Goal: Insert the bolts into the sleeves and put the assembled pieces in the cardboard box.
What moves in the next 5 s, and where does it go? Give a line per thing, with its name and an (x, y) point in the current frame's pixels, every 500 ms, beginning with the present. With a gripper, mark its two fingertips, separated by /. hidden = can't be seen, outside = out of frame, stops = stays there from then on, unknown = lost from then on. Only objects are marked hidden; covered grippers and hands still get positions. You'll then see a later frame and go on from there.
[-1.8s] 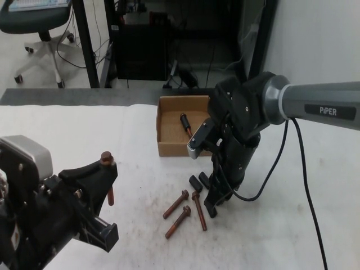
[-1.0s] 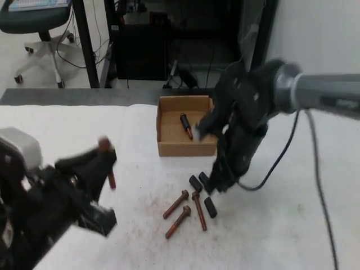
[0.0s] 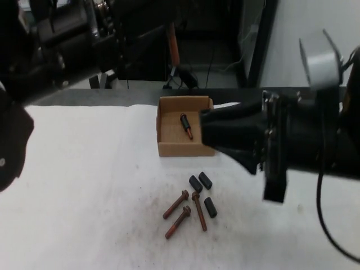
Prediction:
rusty bolt: (170, 30) (192, 31) (200, 32) (202, 33) (204, 36) (204, 41) (204, 49) (205, 61) (207, 75) (209, 81) (209, 96)
black sleeve: (206, 123) (207, 92) (206, 92) (205, 103) (205, 105) (205, 100) (206, 100) (206, 99) (208, 99) (209, 99) (210, 103)
left gripper: (174, 10)/(167, 3) (201, 13)/(194, 5) (212, 15)/(204, 7) (214, 17)/(206, 10) (214, 22)/(206, 14) (213, 29)/(205, 21) (212, 37)/(205, 28) (212, 51)/(205, 42) (213, 67)/(205, 57) (214, 74)/(206, 63) (212, 89)/(203, 75)
right gripper: (202, 133)/(205, 120) (202, 103)/(207, 90) (201, 102)/(206, 89) (200, 114)/(205, 101) (199, 114)/(205, 101) (200, 110)/(205, 98) (200, 109)/(206, 97) (200, 107)/(206, 96) (202, 107)/(208, 95) (203, 107)/(209, 94) (204, 112)/(210, 99)

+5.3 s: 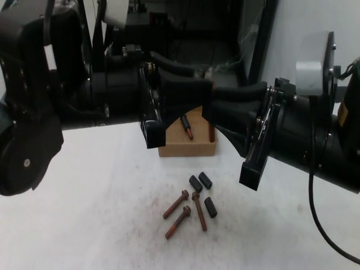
rusty bolt: (210, 109) (210, 103) (223, 52) (215, 73) (207, 94) (200, 118) (196, 130) (195, 130) hidden (195, 130) hidden
black sleeve: (210, 102) (210, 98) (223, 45) (214, 67) (205, 89) (199, 115) (196, 128) (195, 128) hidden hidden hidden
left gripper: (210, 91)/(198, 75) (173, 25)/(156, 8) (142, 110)/(123, 93) (138, 153)/(122, 137) (135, 197)/(122, 181) (133, 223)/(121, 207) (144, 215)/(132, 198) (159, 205)/(148, 189) (180, 200)/(166, 191) (188, 195)/(174, 189) (191, 209)/(177, 205)
right gripper: (204, 110)/(210, 98) (204, 104)/(210, 92) (218, 49)/(224, 40) (210, 70)/(217, 63) (202, 91)/(210, 86) (193, 100)/(206, 98) (203, 60)/(219, 64) (276, 75)/(289, 73) (333, 197)/(344, 186) (334, 222)/(345, 208) (333, 220)/(344, 206)

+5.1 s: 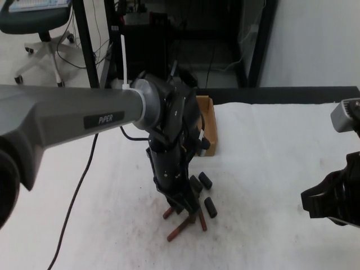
rusty bolt: (176, 204) (175, 204) (176, 203) (176, 201) (176, 201) (176, 191) (177, 153) (133, 126) (102, 172) (99, 187) (97, 193)
left gripper: (192, 213)/(177, 209) (190, 209)/(173, 203) (189, 209)/(174, 204) (185, 203)/(175, 198) (183, 203)/(175, 199) (184, 192)/(176, 188) (183, 151)/(175, 146) (138, 119)/(129, 114) (111, 169)/(101, 163) (109, 181)/(100, 174) (109, 187)/(100, 180)
right gripper: (333, 220)/(344, 206) (333, 220)/(344, 207) (334, 221)/(345, 208) (334, 221)/(345, 208) (333, 221)/(345, 207) (333, 220)/(344, 206) (324, 217)/(335, 204) (279, 205)/(290, 194) (225, 178)/(237, 172) (208, 195)/(221, 190) (204, 212)/(216, 211)

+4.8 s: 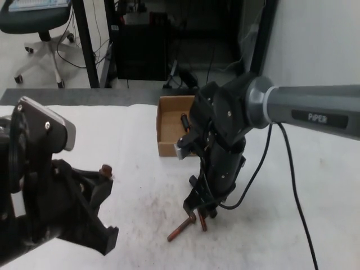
rusty bolt: (98, 189) (95, 198) (97, 199) (99, 196) (99, 196) (98, 190) (109, 114) (129, 61) (149, 46) (150, 41) (165, 44)
black sleeve: (210, 208) (212, 205) (213, 206) (214, 208) (214, 208) (215, 202) (214, 141) (207, 122) (194, 139) (182, 124) (180, 119)
left gripper: (109, 183)/(100, 176) (108, 193)/(99, 186) (108, 193)/(99, 185) (109, 189)/(100, 182) (109, 189)/(100, 181) (108, 182)/(98, 175) (118, 102)/(107, 95) (136, 45)/(125, 39) (155, 30)/(146, 23) (156, 28)/(147, 20) (173, 33)/(164, 24)
right gripper: (202, 214)/(214, 212) (207, 209)/(218, 209) (209, 209)/(220, 208) (210, 211)/(220, 208) (210, 211)/(219, 207) (211, 205)/(219, 201) (209, 147)/(215, 140) (201, 132)/(207, 121) (185, 151)/(192, 138) (173, 135)/(181, 123) (172, 129)/(179, 118)

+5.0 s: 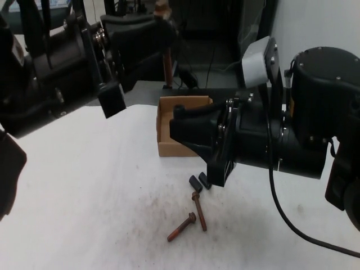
rusty bolt: (165, 44) (164, 51) (163, 51) (164, 50) (170, 56) (173, 65) (172, 64) (171, 64) (170, 57) (168, 49) (168, 51)
black sleeve: (180, 119) (179, 97) (178, 106) (172, 118) (174, 114) (181, 106) (175, 113) (170, 119) (170, 110) (169, 101) (170, 96)
left gripper: (173, 33)/(164, 24) (170, 41)/(162, 32) (172, 41)/(162, 31) (173, 40)/(163, 31) (179, 46)/(169, 36) (181, 56)/(171, 46) (179, 56)/(170, 46) (178, 55)/(169, 45) (178, 47)/(168, 37) (178, 38)/(167, 29) (177, 40)/(167, 30)
right gripper: (172, 129)/(179, 118) (172, 110)/(179, 96) (170, 118)/(178, 105) (164, 130)/(171, 115) (166, 126)/(174, 112) (173, 119)/(181, 105) (167, 126)/(175, 111) (162, 133)/(170, 118) (162, 123)/(170, 109) (162, 114)/(169, 100) (162, 108)/(170, 94)

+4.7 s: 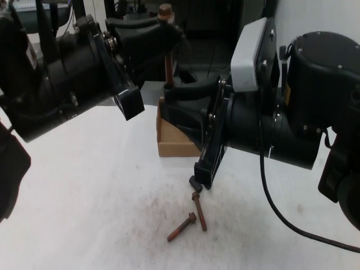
rusty bolt: (168, 47) (168, 54) (168, 73) (175, 86) (188, 87) (197, 89) (187, 105) (190, 115) hidden hidden hidden
black sleeve: (169, 98) (170, 95) (170, 94) (175, 88) (186, 83) (195, 85) (185, 101) (189, 110) hidden hidden hidden
left gripper: (178, 35)/(167, 26) (177, 43)/(167, 34) (179, 67)/(166, 53) (179, 76)/(158, 59) (154, 77)/(137, 54) (120, 95)/(111, 66) (108, 147)/(93, 138) (108, 148)/(93, 139) (125, 163)/(101, 142) (183, 240)/(165, 217) (190, 227)/(175, 219)
right gripper: (162, 110)/(169, 96) (162, 106)/(170, 93) (162, 105)/(170, 92) (167, 100)/(175, 86) (179, 93)/(187, 80) (189, 90)/(197, 82) (182, 103)/(190, 100) (183, 98)/(200, 98) (190, 88)/(207, 94) (227, 53)/(244, 65) (289, 179)/(298, 163)

